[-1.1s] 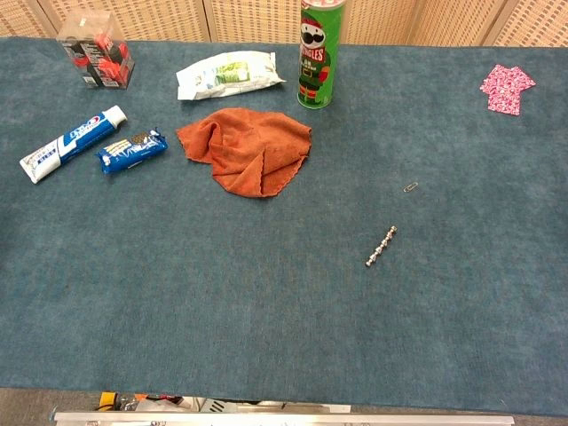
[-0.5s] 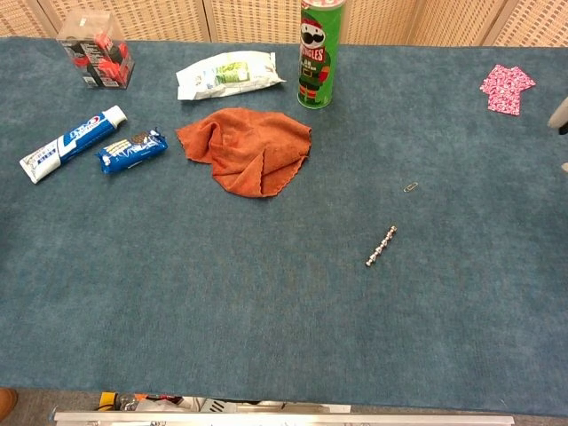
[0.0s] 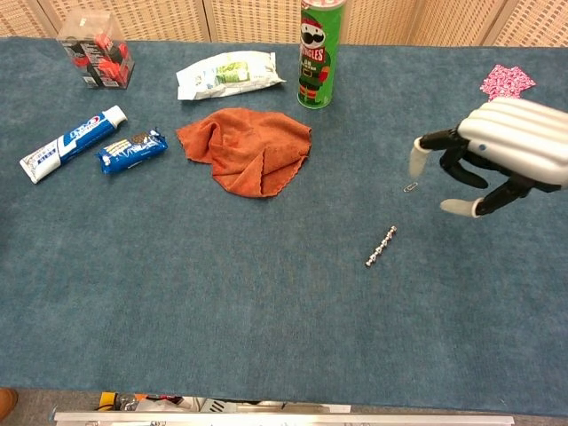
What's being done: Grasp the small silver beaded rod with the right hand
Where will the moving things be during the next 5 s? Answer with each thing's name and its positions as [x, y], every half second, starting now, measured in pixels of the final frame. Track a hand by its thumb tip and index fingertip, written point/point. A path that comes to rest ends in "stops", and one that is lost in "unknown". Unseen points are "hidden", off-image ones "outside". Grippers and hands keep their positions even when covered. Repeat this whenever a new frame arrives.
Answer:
small silver beaded rod: [381, 246] [381, 246] [381, 246] [381, 246] [381, 246] [381, 246] [381, 246] [383, 246] [384, 236] [390, 208] [411, 179]
right robot hand: [442, 205]/[415, 174] [389, 244]/[367, 227] [380, 259]/[363, 245] [379, 263]/[366, 251] [377, 264]/[365, 253] [374, 264]/[366, 255] [374, 263]/[368, 255] [374, 260]/[370, 252] [378, 248]/[374, 238] [392, 215]/[389, 204] [414, 184]/[412, 173]

